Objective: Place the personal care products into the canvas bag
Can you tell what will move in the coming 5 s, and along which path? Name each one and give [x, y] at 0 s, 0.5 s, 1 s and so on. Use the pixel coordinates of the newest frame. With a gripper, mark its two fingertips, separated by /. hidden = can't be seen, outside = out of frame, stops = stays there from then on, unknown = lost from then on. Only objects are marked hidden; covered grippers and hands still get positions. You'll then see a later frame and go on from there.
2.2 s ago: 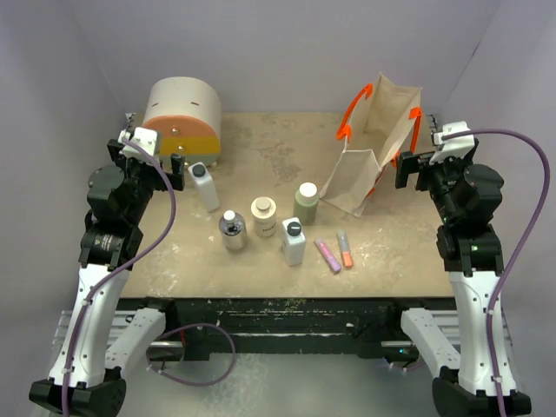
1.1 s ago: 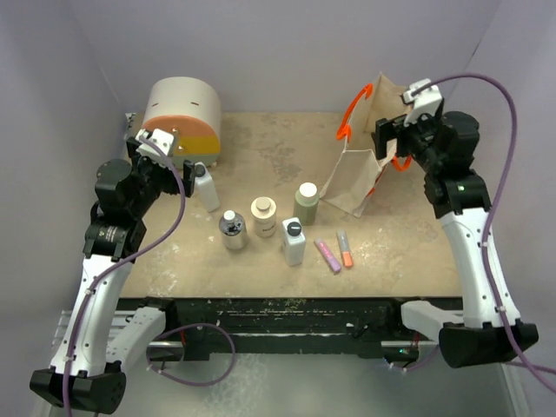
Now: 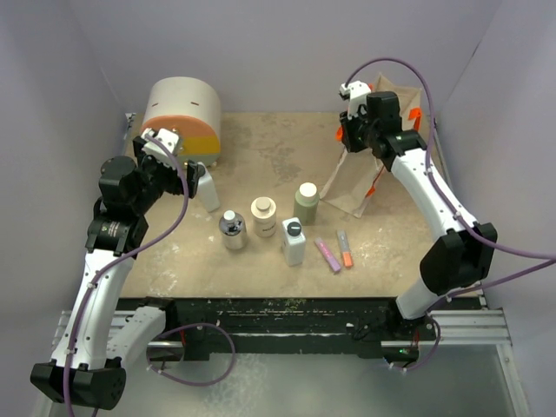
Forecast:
canvas bag with orange handles: [371, 149] [373, 161] [374, 172] [373, 180] stops
orange and grey tube: [345, 249] [345, 249] [345, 259] [346, 270] stops
robot's left gripper: [169, 152]/[202, 168] [176, 156]/[206, 173] [180, 157]/[209, 176] [183, 159]/[211, 179] [183, 158]/[211, 178] [168, 152]/[200, 170] stops
robot's right gripper: [343, 139]/[347, 138] [355, 158]/[355, 157] [356, 181]/[356, 181] [347, 193]/[347, 192] [337, 172]/[353, 145] [298, 183]/[309, 157] [297, 197]/[310, 175] [300, 198]/[312, 179] [302, 201]/[313, 185] stops

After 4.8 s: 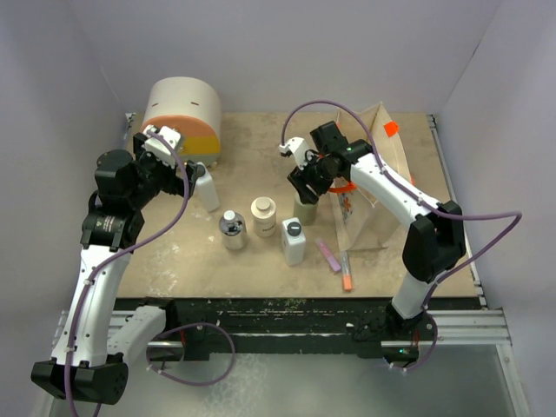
green bottle with white cap: [306, 205] [306, 205] [306, 163] [337, 134] [367, 136] [359, 151] [353, 152] [353, 157] stops
robot's left gripper: [168, 152]/[200, 169] [169, 152]/[200, 170] [171, 152]/[202, 170] [174, 153]/[204, 171] stops
robot's right gripper: [302, 201]/[312, 187] [303, 198]/[311, 187] [305, 157]/[315, 144] [341, 108]/[357, 96] [361, 120]/[377, 112] [350, 136]/[363, 128] [345, 134]/[357, 127] [344, 144]/[356, 137] [345, 148]/[357, 141] [347, 139]/[366, 128] [359, 120]/[384, 104]

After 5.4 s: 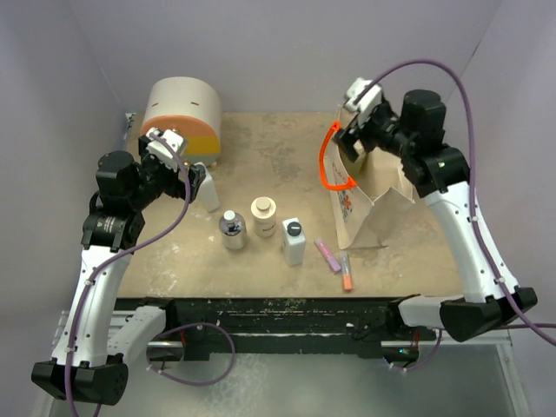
white bottle with black cap: [294, 242] [294, 242] [294, 242] [294, 243] [295, 244] [296, 245] [296, 244] [298, 240] [301, 230] [304, 220] [309, 207]
robot's right gripper: [333, 137]/[355, 108] [293, 208]/[302, 177] [277, 220]/[288, 189] [279, 228]/[291, 197] [282, 238]/[294, 207] [290, 249]/[298, 220] [289, 250]/[295, 227] [290, 245]/[294, 230] [297, 232]/[300, 216] [301, 228]/[304, 212] [305, 212]/[308, 195]

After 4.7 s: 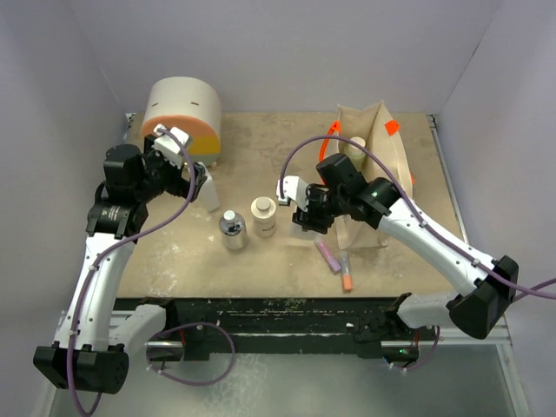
white bottle with black cap: [306, 219] [312, 201] [322, 185] [353, 148] [384, 139] [377, 155] [369, 171] [363, 174] [357, 174] [355, 169] [355, 163]
robot's left gripper: [177, 158]/[206, 176] [178, 159]/[206, 178] [178, 158]/[206, 177] [180, 157]/[207, 177] [182, 158]/[209, 178] [188, 154]/[215, 174] stops
robot's right gripper: [303, 225]/[305, 208] [306, 209]/[309, 191] [322, 191]/[328, 173] [357, 150]/[370, 132] [382, 135]/[396, 121] [374, 156]/[384, 141] [367, 178]/[376, 164] [357, 187]/[364, 175] [349, 181]/[357, 170] [354, 167]/[360, 152] [353, 162]/[353, 147]

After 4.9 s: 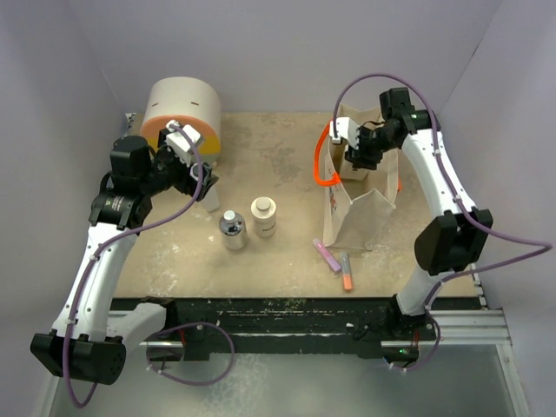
robot's left gripper: [192, 155]/[218, 177] [193, 155]/[218, 177] [193, 156]/[218, 178] [193, 156]/[218, 179] [193, 157]/[218, 180] [193, 158]/[218, 181] [192, 159]/[217, 182] [189, 158]/[215, 182] [175, 155]/[205, 175] [171, 156]/[202, 173] [183, 162]/[208, 180]
robot's right gripper: [353, 165]/[354, 149] [355, 162]/[354, 147] [353, 163]/[352, 149] [352, 163]/[351, 150] [352, 163]/[352, 150] [351, 157]/[352, 140] [352, 153]/[353, 136] [354, 139]/[357, 119] [358, 120]/[369, 98] [358, 117]/[382, 89] [357, 135]/[383, 108]

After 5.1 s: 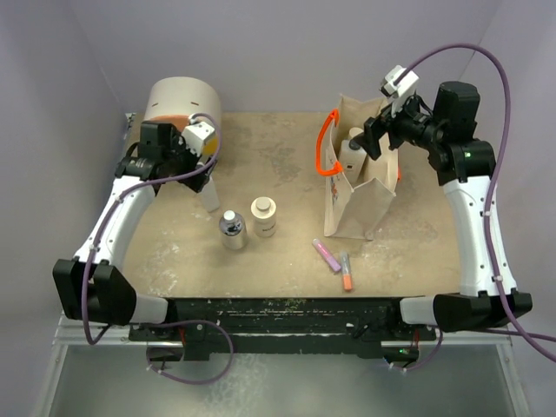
white bottle with black cap: [204, 187] [204, 187] [206, 188] [216, 190] [241, 192] [263, 186] [273, 186] [282, 186] stops
robot's left gripper: [184, 161]/[208, 180] [192, 164]/[210, 186] [200, 167]/[214, 187] [209, 169]/[224, 184] [233, 168]/[248, 183] [255, 164]/[271, 180] [272, 163]/[288, 179] [275, 167]/[292, 183] [275, 152]/[295, 173] [196, 125]/[227, 142] [180, 135]/[212, 150]
robot's right gripper: [356, 136]/[382, 110] [353, 138]/[378, 112] [351, 143]/[375, 117] [348, 145]/[371, 119] [342, 148]/[363, 121] [337, 151]/[358, 124] [342, 155]/[367, 130] [344, 153]/[370, 129] [340, 153]/[365, 129] [303, 147]/[326, 120] [283, 160]/[304, 135]

